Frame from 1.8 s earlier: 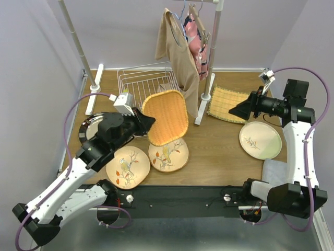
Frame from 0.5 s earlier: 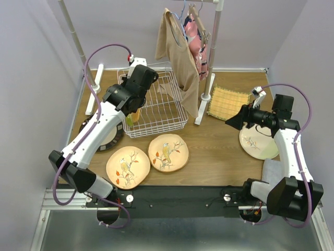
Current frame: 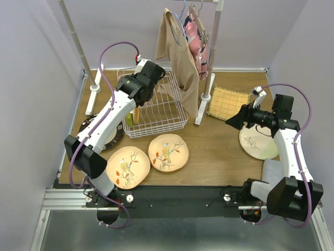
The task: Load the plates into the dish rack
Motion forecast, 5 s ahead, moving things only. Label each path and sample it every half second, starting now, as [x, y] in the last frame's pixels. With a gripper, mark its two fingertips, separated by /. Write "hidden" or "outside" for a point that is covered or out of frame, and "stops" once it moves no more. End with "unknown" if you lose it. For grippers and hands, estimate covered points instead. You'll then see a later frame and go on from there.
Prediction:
robot's right gripper: [226, 121]/[235, 117] [226, 121]/[235, 117] [226, 121]/[235, 117] [226, 121]/[235, 117] [226, 121]/[235, 117] [226, 121]/[235, 117] [223, 124]/[229, 118] [189, 133]/[189, 133] [172, 126]/[172, 126] [178, 121]/[178, 121] [180, 122]/[180, 122]

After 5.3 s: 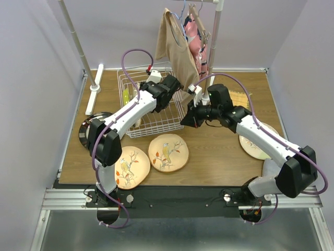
robot's left gripper: [134, 101]/[135, 101] [133, 102]/[134, 102] [127, 100]/[135, 100] [122, 96]/[132, 95] [123, 91]/[135, 90] [134, 86]/[145, 86] [150, 83]/[157, 84] [140, 83]/[147, 83] [131, 84]/[138, 84] [129, 82]/[137, 81] [127, 77]/[136, 77]
robot's right gripper: [181, 123]/[181, 123] [180, 124]/[183, 121] [181, 125]/[185, 120] [183, 125]/[187, 119] [185, 126]/[188, 118] [186, 128]/[189, 120] [190, 124]/[194, 117] stops

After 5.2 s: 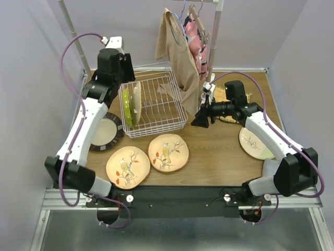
yellow square bamboo plate: [229, 105] [229, 105] [229, 105] [229, 105] [229, 105] [229, 105] [229, 105] [229, 105] [229, 105] [233, 103] [238, 101]
robot's left gripper: [122, 71]/[132, 70] [107, 81]/[123, 81] [104, 96]/[121, 96] [103, 101]/[120, 101] [102, 100]/[120, 101] [103, 100]/[121, 101] [105, 99]/[123, 101] [106, 99]/[123, 101] [106, 99]/[123, 101] [107, 99]/[124, 101] [117, 98]/[133, 101]
robot's right gripper: [191, 124]/[195, 116] [197, 131]/[203, 121] [206, 133]/[215, 123] [204, 138]/[213, 129] [207, 135]/[216, 128] [233, 119]/[246, 117] [237, 123]/[248, 115] [234, 124]/[240, 114] [239, 125]/[242, 117] [241, 121]/[241, 120] [242, 113]/[243, 111]

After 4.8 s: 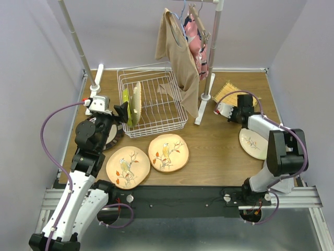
yellow square bamboo plate: [236, 100] [240, 101] [236, 105] [227, 110] [222, 112] [218, 114] [220, 114] [222, 115] [218, 119] [211, 130] [198, 132]
robot's left gripper: [110, 99]/[127, 101] [135, 100]/[147, 104] [165, 114]/[173, 116] [199, 131]/[208, 127] [209, 127]/[219, 119] [213, 121]/[222, 112] [214, 117]/[217, 114] [213, 117]/[214, 116] [208, 121]/[208, 121] [202, 133]/[202, 133] [185, 132]/[185, 132]
robot's right gripper: [242, 117]/[242, 115] [244, 111]/[244, 110] [242, 115]/[242, 114] [239, 120]/[240, 119] [236, 123]/[236, 122] [234, 127]/[234, 126] [232, 129]/[233, 128] [228, 133]/[228, 131] [222, 136]/[229, 124] [223, 121]/[234, 112] [223, 109]/[236, 100]

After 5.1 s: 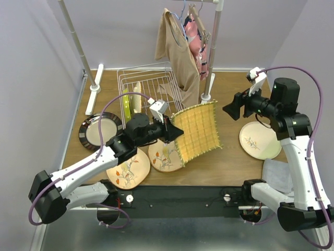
yellow square bamboo plate: [197, 132] [184, 129] [177, 120] [169, 110] [161, 101] [154, 97] [150, 95] [147, 95] [145, 97] [144, 99] [141, 100]
robot's left gripper: [183, 131]/[184, 132] [171, 127]/[172, 127] [165, 122]/[165, 122] [158, 112]/[158, 113] [150, 104]/[151, 104] [146, 95]/[147, 96] [145, 88]/[146, 88] [144, 91]/[145, 91] [141, 93]/[142, 93] [139, 94]/[140, 94] [138, 96]/[138, 96]
robot's right gripper: [223, 107]/[236, 99] [229, 95]/[244, 89] [230, 97]/[245, 93] [230, 104]/[243, 101] [227, 109]/[240, 106] stops

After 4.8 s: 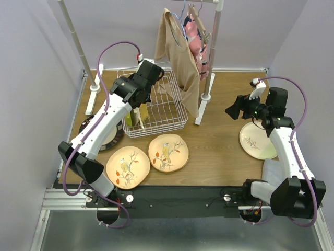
yellow square bamboo plate: [143, 100] [138, 100] [134, 100] [135, 101] [136, 101] [137, 99] [138, 99] [138, 98] [137, 97] [142, 90] [146, 85]
robot's left gripper: [138, 96]/[139, 96] [136, 94]/[137, 94] [127, 95]/[128, 95] [128, 96]/[129, 96] [133, 97]/[133, 97] [134, 95]/[135, 95] [135, 96]/[135, 96] [131, 92]/[137, 93] [129, 91]/[135, 92] [131, 86]/[135, 86] [132, 90]/[132, 90]
robot's right gripper: [226, 110]/[238, 107] [224, 111]/[236, 108] [221, 114]/[231, 110] stops

